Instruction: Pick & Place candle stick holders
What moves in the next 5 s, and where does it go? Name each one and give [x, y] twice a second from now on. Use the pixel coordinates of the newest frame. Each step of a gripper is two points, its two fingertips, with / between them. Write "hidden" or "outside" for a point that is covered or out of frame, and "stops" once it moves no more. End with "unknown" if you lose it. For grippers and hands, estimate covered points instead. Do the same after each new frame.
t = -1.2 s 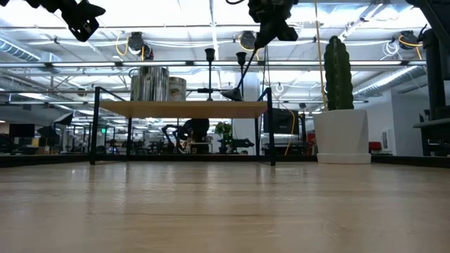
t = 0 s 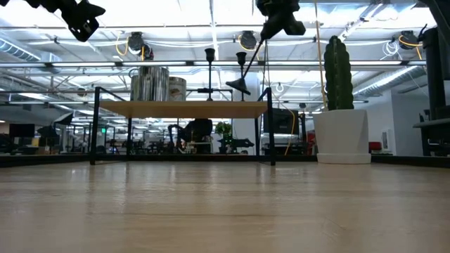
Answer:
black candlestick holder: [254, 58] [255, 59] [253, 67] [251, 66] [249, 66] [244, 67] [239, 69] stops
robot's left gripper: [105, 14]/outside [105, 14]/outside [105, 14]/outside [105, 14]/outside [105, 14]/outside [105, 14]/outside [105, 14]/outside [105, 14]/outside [106, 16]/outside outside [91, 26]/[79, 8]
robot's right gripper: [270, 36]/[271, 36] [270, 38]/[270, 39] [269, 45]/[269, 46] [267, 44]/[267, 45] [264, 43]/[267, 46] [255, 40]/[258, 43] [249, 36]/[252, 40] [248, 27]/[250, 31] [277, 2]/[278, 2] outside [310, 6]/[311, 6]

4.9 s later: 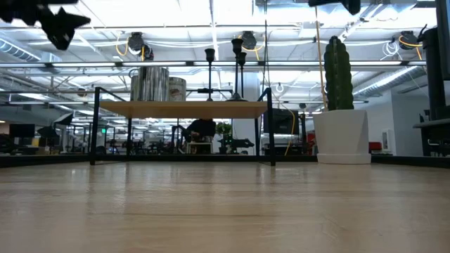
robot's left gripper: [89, 18]/outside [98, 38]/[89, 24] [108, 45]/[100, 31] [117, 65]/[111, 53] [118, 73]/[112, 62] stops
robot's right gripper: [309, 1]/[309, 1] [311, 13]/[312, 14] [322, 29]/[322, 30] [333, 45]/[333, 45] [333, 63]/[334, 64] [336, 73]/[336, 73] [339, 95]/[339, 95] stops

